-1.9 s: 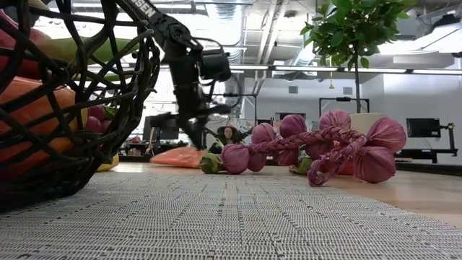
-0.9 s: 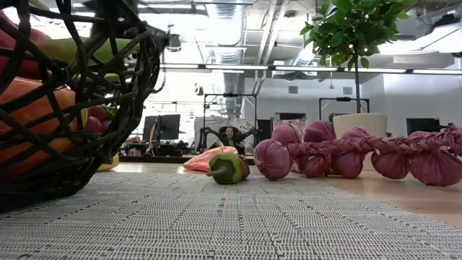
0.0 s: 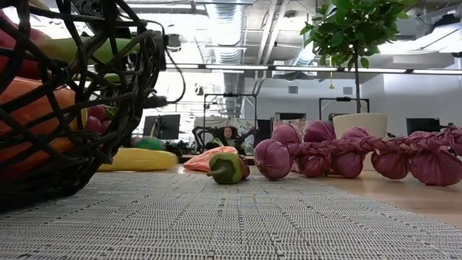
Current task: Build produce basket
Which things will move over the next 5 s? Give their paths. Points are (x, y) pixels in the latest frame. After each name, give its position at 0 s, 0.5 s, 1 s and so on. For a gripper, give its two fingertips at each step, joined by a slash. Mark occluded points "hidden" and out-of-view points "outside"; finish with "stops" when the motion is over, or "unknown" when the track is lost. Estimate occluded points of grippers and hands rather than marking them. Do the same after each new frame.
yellow banana: (134, 160) (161, 161) (178, 162) (178, 162) (177, 162) (192, 150) (207, 106) hidden hidden hidden hidden
green lime: (148, 150) (169, 150) (177, 150) (169, 150) (171, 151) (176, 153) (186, 154) (194, 154) (203, 153) stops
robot's left gripper: (126, 149)/(126, 149) (200, 153)/(200, 153) (200, 116)/(207, 105) (193, 133)/(181, 125) (187, 167)/(167, 163) (189, 163)/(182, 163) (210, 116)/(208, 114) (205, 56)/(204, 52) outside outside outside

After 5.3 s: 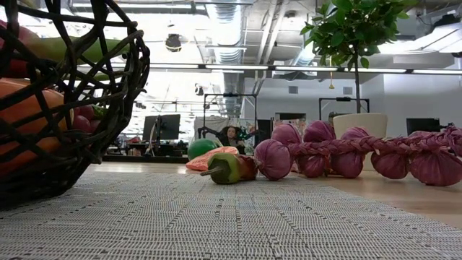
robot's left gripper: outside outside outside outside outside (108, 32)/(71, 17) (181, 89)/(178, 85) (208, 105)/(213, 102) (215, 107)/(221, 104) (226, 113)/(229, 111) (238, 143)/(240, 143)

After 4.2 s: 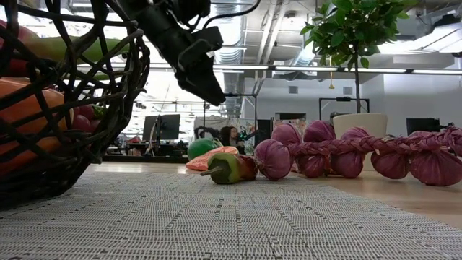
watermelon slice: (213, 160) (213, 160) (213, 160) (211, 160) (207, 159) (175, 157) (131, 156) (127, 158) stops
robot's left gripper: (218, 106)/(223, 103) (231, 129)/(234, 127) (239, 152)/(240, 152) (237, 158)/(239, 159) (252, 134)/(254, 133) (234, 173)/(229, 175) (239, 159)/(241, 158) (203, 132)/(198, 127) (168, 119)/(163, 110) (137, 137)/(128, 133) (136, 143)/(126, 142)

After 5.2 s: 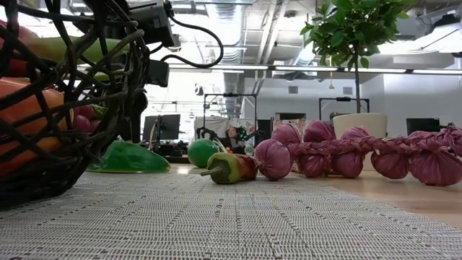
watermelon slice: (127, 158) (127, 158) (127, 158) (127, 158) (125, 158) (127, 156) (133, 154) (139, 151) (129, 115) (108, 58) (88, 1)
dark wicker basket of produce: (53, 101) (53, 101) (53, 101) (53, 99) (50, 88) (49, 87) (49, 91) (49, 96) stops
robot's left gripper: (136, 143)/(126, 142) (137, 143)/(127, 142) (141, 142)/(131, 141) (139, 143)/(126, 138) (134, 152)/(111, 147) (128, 160)/(113, 157) (129, 157)/(121, 156) (132, 152)/(130, 151) (161, 117)/(159, 116) (194, 28)/(193, 25) outside

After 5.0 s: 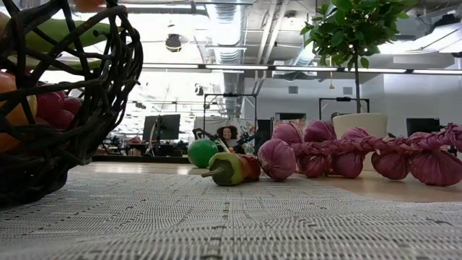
green lime: (203, 153) (203, 153) (203, 153) (203, 153) (203, 153) (203, 153) (203, 153) (203, 153) (208, 154) (212, 154) (213, 154)
robot's left gripper: outside outside outside outside outside (160, 22)/(157, 19) (212, 80)/(232, 77) (204, 134)/(231, 135) (193, 142)/(221, 140) (197, 152)/(226, 151) (198, 153)/(223, 152)

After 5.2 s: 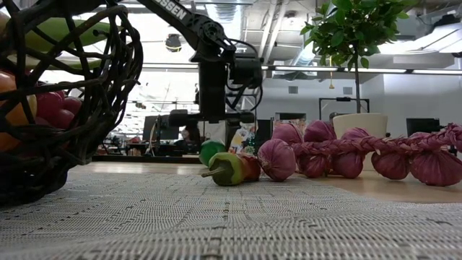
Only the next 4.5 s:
green lime: (214, 155) (219, 154) (226, 87) (142, 6) (45, 0) hidden hidden hidden hidden hidden
robot's left gripper: (201, 152)/(222, 152) (208, 153)/(229, 152) (217, 90)/(236, 86) (132, 10)/outside outside outside outside (67, 32)/(78, 7) (205, 54)/(233, 32) (234, 77)/(259, 54)

